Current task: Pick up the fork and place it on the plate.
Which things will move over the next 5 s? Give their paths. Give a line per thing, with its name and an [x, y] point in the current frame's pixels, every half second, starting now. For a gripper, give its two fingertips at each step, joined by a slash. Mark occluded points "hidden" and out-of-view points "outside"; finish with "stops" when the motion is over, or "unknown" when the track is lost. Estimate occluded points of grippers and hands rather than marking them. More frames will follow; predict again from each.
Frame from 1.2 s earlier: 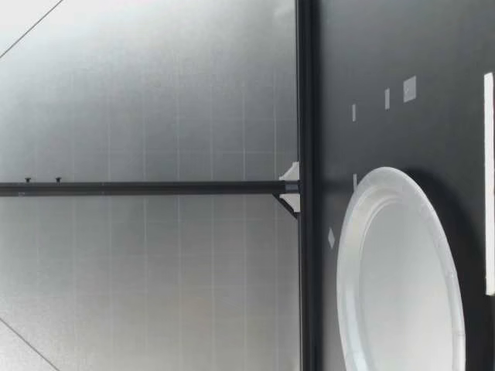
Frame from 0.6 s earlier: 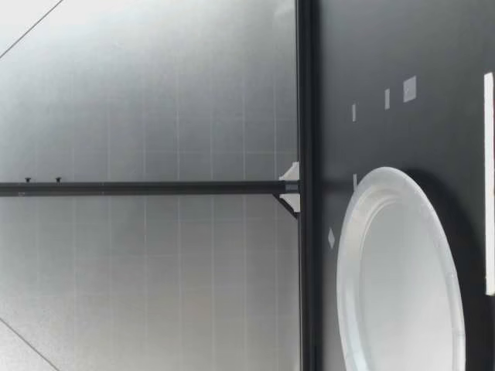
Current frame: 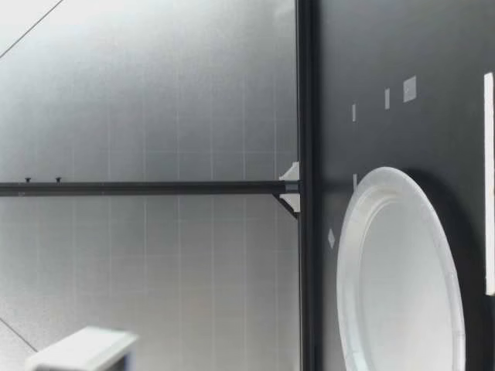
clear plastic fork: hidden hidden hidden hidden hidden [103, 167] [48, 97] [47, 95] [45, 92] [47, 89] [103, 89]
right gripper: outside outside outside outside outside outside [49, 5]/[85, 34] [69, 77]/[98, 97] [89, 121]/[103, 128] [96, 121]/[109, 128] [167, 93]/[178, 95]

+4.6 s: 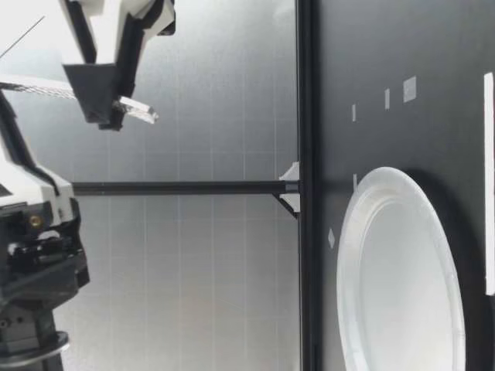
clear plastic fork: [48, 88] [117, 89] [186, 90] [256, 97] [333, 125] [393, 138] [420, 133] [432, 134] [438, 138] [449, 144] [449, 144]
left gripper: outside outside outside [6, 298]/[18, 296] [4, 317]/[33, 301] [2, 341]/[39, 315] [3, 363]/[39, 331] [13, 368]/[50, 339] [19, 369]/[54, 360] outside outside
right gripper: [97, 121]/[111, 128] [184, 85]/[195, 87] [271, 50]/[279, 46] [351, 26]/[356, 18] [402, 52]/[405, 45] [445, 63]/[443, 55] [467, 57]/[461, 46] [477, 58]/[469, 46] [483, 62]/[475, 49] [490, 64]/[473, 42] [381, 108]/[375, 87]

